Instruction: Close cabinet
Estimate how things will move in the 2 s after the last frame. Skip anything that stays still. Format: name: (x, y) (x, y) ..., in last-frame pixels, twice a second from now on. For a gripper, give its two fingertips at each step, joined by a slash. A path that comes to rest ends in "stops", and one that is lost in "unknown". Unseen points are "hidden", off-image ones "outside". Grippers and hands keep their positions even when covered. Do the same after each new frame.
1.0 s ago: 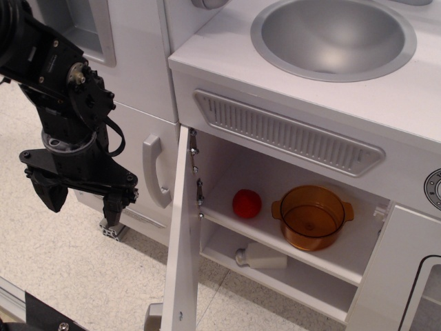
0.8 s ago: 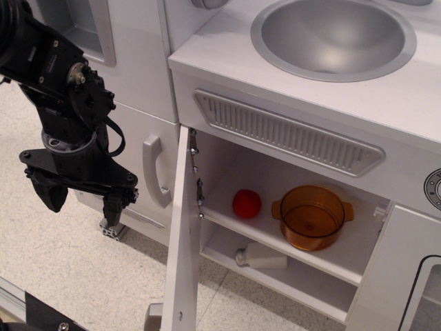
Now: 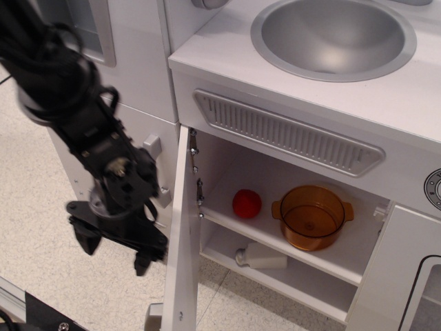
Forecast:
white cabinet door with gray handle: (181, 259) (223, 255) (269, 228) (279, 213) (278, 215)
black robot gripper: (90, 254)/(140, 275) (154, 266)/(205, 286) (216, 251)/(268, 264) (231, 242)/(280, 253) (220, 239)/(270, 252)

